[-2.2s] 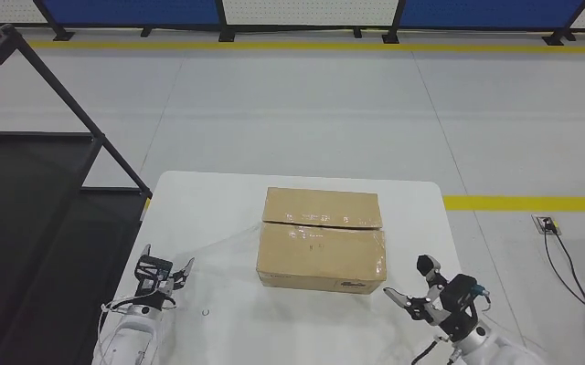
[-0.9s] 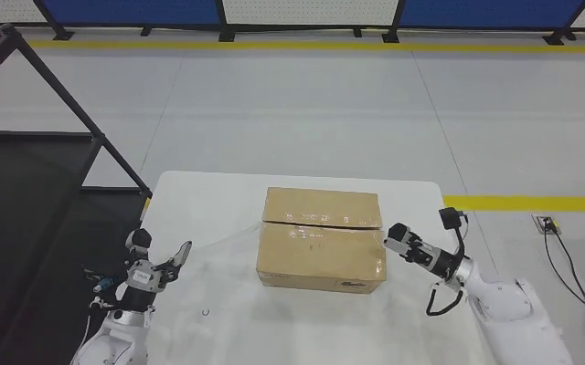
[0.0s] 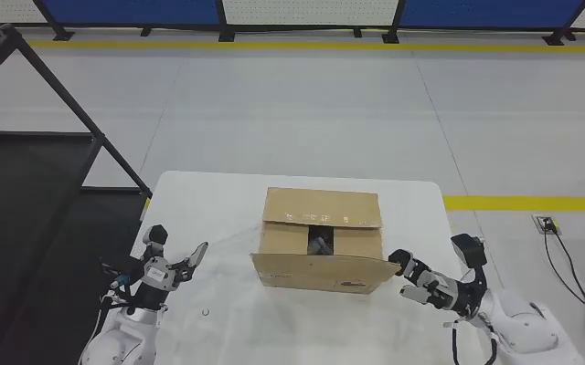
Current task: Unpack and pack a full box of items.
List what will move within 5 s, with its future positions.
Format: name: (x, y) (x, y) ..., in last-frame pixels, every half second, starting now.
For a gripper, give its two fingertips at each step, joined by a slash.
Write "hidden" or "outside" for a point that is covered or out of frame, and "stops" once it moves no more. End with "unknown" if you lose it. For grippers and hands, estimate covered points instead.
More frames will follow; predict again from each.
robot's left gripper: (154, 227)/(208, 246) (158, 226)/(212, 247) (169, 225)/(223, 249) (178, 228)/(232, 257) (168, 232)/(224, 258) (165, 237)/(222, 263) (165, 239)/(222, 265) (169, 235)/(227, 261) (162, 231)/(222, 253) (162, 234)/(222, 255) (167, 231)/(227, 253)
robot's right gripper: (403, 295)/(390, 257) (410, 316)/(397, 273) (404, 328)/(391, 283) (406, 326)/(393, 282) (373, 263)/(382, 244) (383, 245)/(391, 230) (385, 256)/(383, 238) (419, 289)/(396, 255) (415, 287)/(405, 257) (380, 258)/(386, 242) (405, 277)/(390, 248)

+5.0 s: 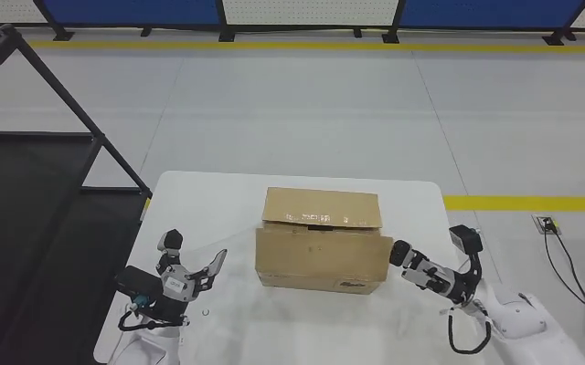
cardboard box: (322, 240) (322, 240) (321, 246) (320, 254) stops
robot's left gripper: (167, 231)/(227, 253) (167, 226)/(227, 246) (189, 223)/(246, 250) (221, 243)/(268, 286) (226, 258)/(269, 305) (228, 260)/(271, 305) (232, 262)/(275, 309) stops
robot's right gripper: (405, 277)/(390, 248) (413, 300)/(391, 260) (410, 321)/(390, 276) (403, 346)/(387, 297) (404, 348)/(387, 300) (412, 328)/(390, 285) (395, 297)/(379, 275) (384, 258)/(370, 260) (371, 227)/(366, 247) (361, 212)/(363, 241) (363, 193)/(362, 224)

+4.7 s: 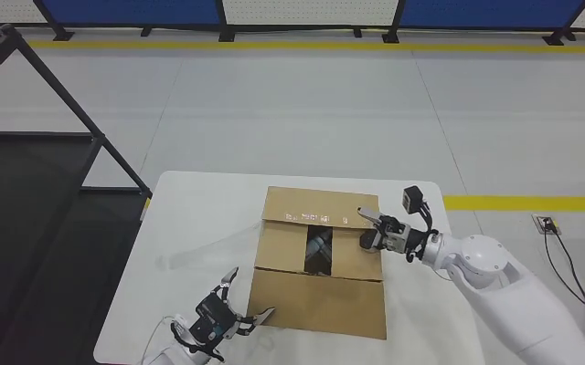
cardboard box: (320, 258) (320, 251) (320, 247) stops
robot's left gripper: (232, 265)/(275, 311) (232, 265)/(275, 311) (232, 265)/(275, 311) (235, 266)/(277, 314) (236, 268)/(277, 315) (240, 269)/(279, 315) (241, 270)/(279, 316) (234, 268)/(276, 321) (232, 267)/(274, 318) (190, 260)/(243, 301) (176, 253)/(232, 286)
robot's right gripper: (359, 209)/(363, 240) (364, 173)/(363, 204) (363, 156)/(363, 189) (344, 144)/(353, 178) (339, 145)/(354, 181) (340, 149)/(358, 184) (343, 142)/(358, 178) (335, 130)/(339, 165) (333, 133)/(336, 168) (312, 160)/(322, 188) (299, 190)/(318, 213)

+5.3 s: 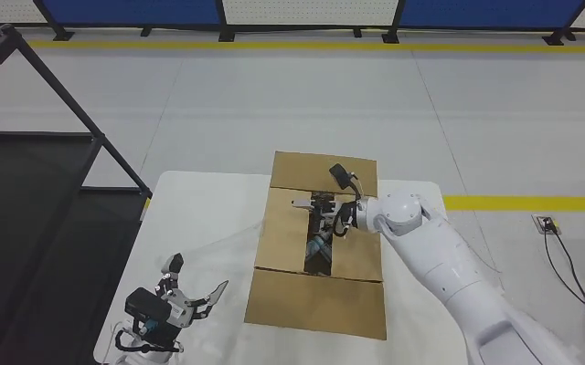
robot's left gripper: (172, 254)/(229, 285) (167, 255)/(225, 286) (155, 256)/(213, 282) (143, 256)/(203, 279) (144, 238)/(204, 255) (147, 233)/(206, 248) (166, 232)/(220, 248) (164, 241)/(215, 256) (170, 240)/(221, 256) (169, 239)/(221, 256) (168, 230)/(225, 251)
robot's right gripper: (293, 202)/(313, 225) (295, 190)/(304, 217) (275, 162)/(279, 194) (238, 175)/(252, 202) (228, 183)/(244, 208) (226, 191)/(244, 215) (229, 190)/(245, 214) (270, 159)/(272, 183) (309, 159)/(298, 176) (316, 157)/(305, 174) (343, 173)/(327, 179)

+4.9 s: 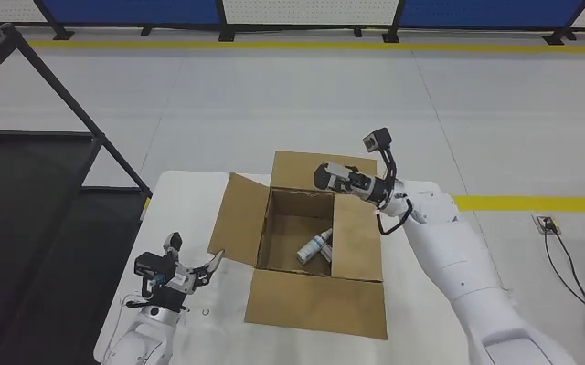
cardboard box: (310, 244) (312, 243) (312, 243) (312, 243) (312, 243) (312, 243) (312, 243) (317, 242) (320, 242) (323, 241) (327, 240)
robot's left gripper: (171, 234)/(225, 253) (178, 215)/(247, 247) (272, 197)/(315, 234) (295, 209)/(331, 243) (321, 222)/(350, 242) (326, 228)/(353, 247) (322, 240)/(346, 250) (340, 239)/(362, 251) (355, 224)/(378, 245) (385, 222)/(411, 248) (410, 241)/(441, 273)
robot's right gripper: (328, 167)/(316, 176) (398, 191)/(373, 190) (449, 218)/(417, 207) (448, 220)/(417, 208) (448, 233)/(421, 213) (463, 236)/(434, 215) (438, 239)/(415, 214) (443, 243)/(420, 218) (450, 244)/(424, 217) (503, 253)/(463, 216) (554, 275)/(502, 225)

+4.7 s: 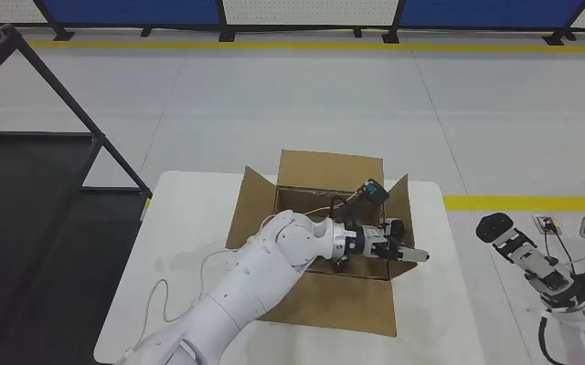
robot's left gripper: (401, 229)/(429, 259) (409, 247)/(443, 278) (405, 258)/(444, 287) (413, 246)/(450, 279) (380, 198)/(406, 233) (308, 206)/(335, 253) (310, 202)/(336, 247) (278, 193)/(315, 230) (214, 205)/(256, 226) (190, 204)/(228, 216) (172, 208)/(204, 217)
robot's right gripper: (530, 260)/(482, 219) (564, 281)/(510, 229) (568, 282)/(512, 233) (581, 256)/(532, 221) (511, 221)/(493, 195) (445, 210)/(447, 187) (444, 210)/(447, 187) (385, 229)/(408, 197) (357, 237)/(385, 199) (328, 252)/(358, 207) (319, 243)/(350, 209)

